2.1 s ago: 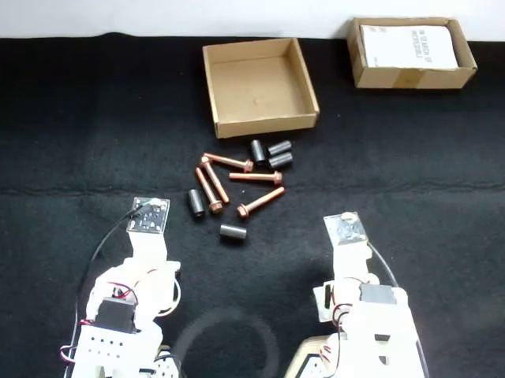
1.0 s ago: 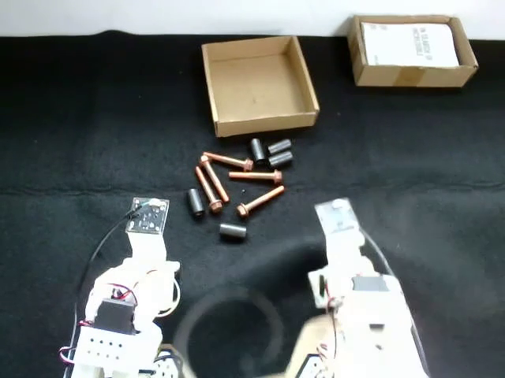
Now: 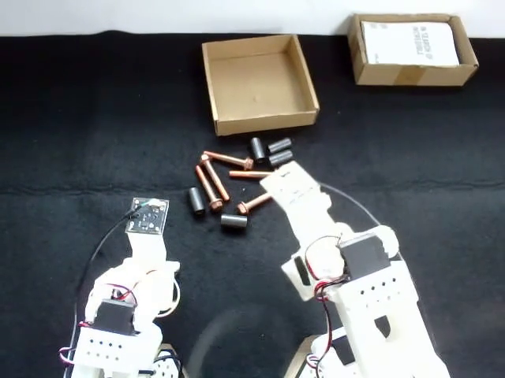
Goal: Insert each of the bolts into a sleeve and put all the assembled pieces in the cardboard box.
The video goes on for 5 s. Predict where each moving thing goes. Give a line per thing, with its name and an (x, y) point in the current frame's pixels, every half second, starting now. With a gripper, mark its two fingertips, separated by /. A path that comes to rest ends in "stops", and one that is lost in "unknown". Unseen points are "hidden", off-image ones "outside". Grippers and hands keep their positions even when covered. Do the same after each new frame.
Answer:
left gripper: (151, 277)/(159, 279) (134, 268)/(142, 267) (131, 243)/(138, 241) (128, 219)/(134, 214) (130, 219)/(137, 213) (127, 211)/(133, 206) (125, 208)/(131, 202) (125, 208)/(131, 202) (125, 208)/(131, 202) (129, 206)/(139, 201) (136, 203)/(152, 198)
right gripper: (308, 265)/(318, 260) (324, 235)/(342, 233) (306, 204)/(326, 197) (289, 173)/(309, 161) (275, 164)/(296, 150) (268, 166)/(287, 151) (268, 168)/(285, 152) (272, 169)/(285, 154) (275, 170)/(286, 156) (320, 180)/(330, 171) (391, 195)/(403, 195)

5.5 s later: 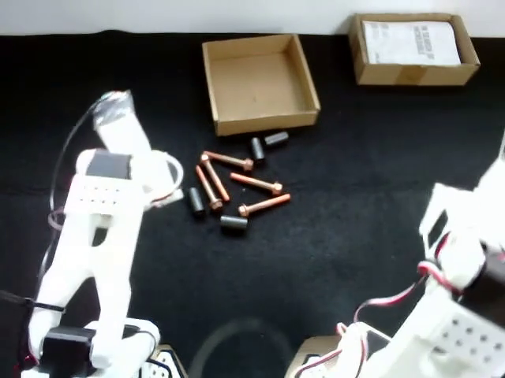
copper bolt: (264, 205) hidden hidden hidden (259, 186) (259, 186) (259, 186) (259, 186) (258, 185) (250, 185) (232, 187)
copper bolt: (257, 183) hidden hidden hidden (262, 167) stops
black sleeve: (234, 223) hidden hidden hidden (220, 216) stops
left gripper: (144, 200)/(166, 195) (189, 198)/(207, 206) (235, 196)/(247, 217) (241, 194)/(253, 213) (236, 181)/(255, 175) (241, 180)/(266, 176) (240, 180)/(265, 175) (239, 180)/(263, 174) (240, 179)/(258, 173) (238, 177)/(247, 173) (227, 174)/(237, 173)
right gripper: (462, 211)/(477, 218) (443, 227)/(458, 232) (424, 243)/(439, 245) (420, 246)/(435, 248) (418, 247)/(434, 249) (414, 248)/(430, 250) (410, 248)/(425, 249) (405, 249)/(421, 249) (401, 250)/(416, 250) (382, 246)/(398, 246) (344, 234)/(361, 232)

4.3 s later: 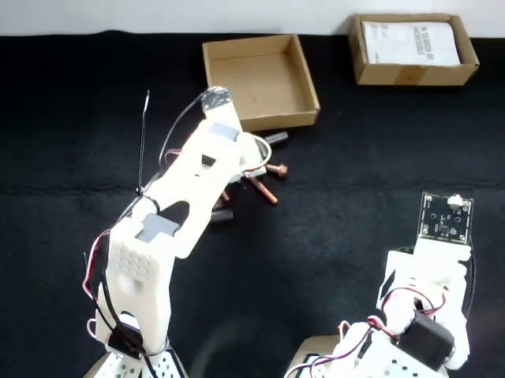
copper bolt: (257, 184) (239, 187) (222, 189) (206, 191) (209, 187) (240, 175) (267, 166) (274, 175) (278, 179) (278, 178) (283, 195)
left gripper: (242, 178)/(251, 172) (232, 175)/(241, 173) (216, 176)/(227, 177) (197, 179)/(211, 183) (198, 173)/(215, 180) (229, 156)/(246, 163) (256, 144)/(273, 151) (263, 153)/(280, 159) (268, 158)/(284, 164) (269, 158)/(286, 162) (275, 178)/(292, 185)
right gripper: (398, 251)/(413, 251) (359, 239)/(376, 237) (322, 228)/(340, 225) (286, 217)/(306, 214) (265, 212)/(285, 209) (265, 214)/(286, 210) (266, 216)/(287, 212) stops

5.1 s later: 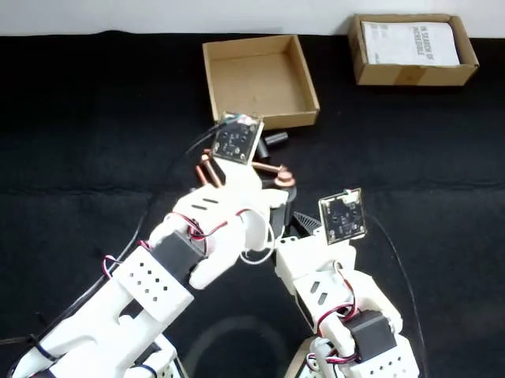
copper bolt: (284, 198) (280, 218) (278, 215) (305, 146) (289, 54) (272, 28) hidden (249, 95) (241, 97) (230, 104) (230, 104)
black sleeve: hidden (281, 221) (279, 217) (305, 145) (290, 49) hidden hidden hidden hidden (238, 115) (238, 115)
left gripper: (276, 182)/(293, 189) (261, 200)/(288, 213) (221, 212)/(248, 241) (155, 192)/(166, 195) (110, 188)/(119, 193) (80, 188)/(88, 187) (88, 214)/(96, 212) stops
right gripper: (269, 217)/(290, 212) (268, 217)/(289, 212) (264, 205)/(289, 199) (293, 131)/(318, 131) (273, 39)/(301, 36) (262, 16)/(282, 10) (259, 83)/(276, 78) (252, 109)/(277, 97) (248, 122)/(272, 110) (260, 148)/(277, 131) (271, 151)/(282, 132)

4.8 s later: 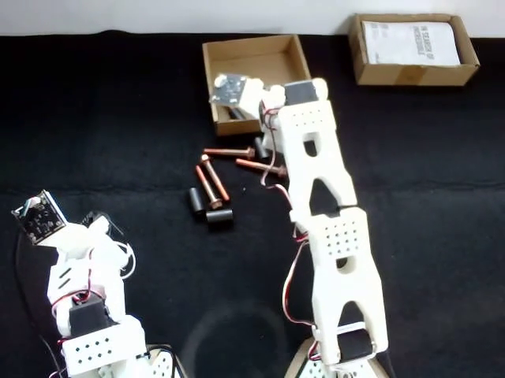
left gripper: (88, 214)/(96, 212) (84, 218)/(92, 216) (84, 218)/(92, 216) (84, 218)/(92, 216) (84, 218)/(92, 216) (86, 222)/(94, 219) (95, 239)/(103, 238) (99, 251)/(107, 250) (123, 209)/(136, 209) (201, 168)/(199, 180) (244, 162)/(241, 181)
right gripper: (271, 150)/(282, 131) (271, 153)/(281, 134) (271, 150)/(278, 134) (286, 122)/(295, 110) (323, 54)/(340, 49) (367, 24)/(389, 25) (436, 143)/(453, 149) (487, 241)/(503, 252) (480, 239)/(498, 253) (475, 240)/(493, 256) (473, 242)/(491, 257)

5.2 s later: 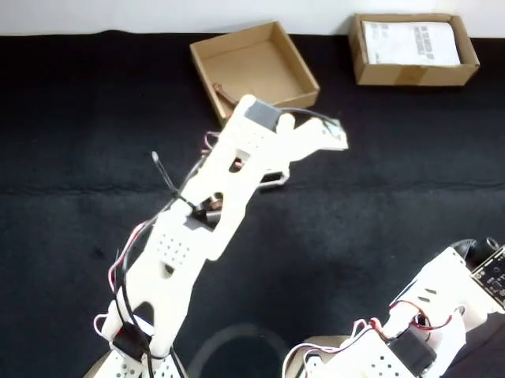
copper bolt: (260, 172) (260, 172) (260, 172) hidden hidden hidden (158, 114) (180, 172) (250, 144) (282, 131) (282, 132)
black sleeve: (483, 251) (484, 250) (481, 243) (482, 243) (473, 229) (379, 190) (307, 190) (270, 195) (270, 186) stops
left gripper: (256, 163)/(255, 183) (260, 164)/(258, 187) (264, 164)/(263, 182) (267, 168)/(265, 179) (264, 144)/(263, 154) (211, 71)/(220, 83) (143, 90)/(163, 99) (163, 148)/(184, 157) (238, 116)/(258, 125) (273, 103)/(292, 112) (274, 104)/(293, 113)
right gripper: (473, 242)/(490, 258) (474, 239)/(491, 256) (471, 234)/(488, 250) (472, 233)/(489, 250) (462, 220)/(481, 235) (365, 187)/(387, 196) (294, 191)/(316, 192) (258, 199)/(280, 192) (258, 188)/(280, 182) stops

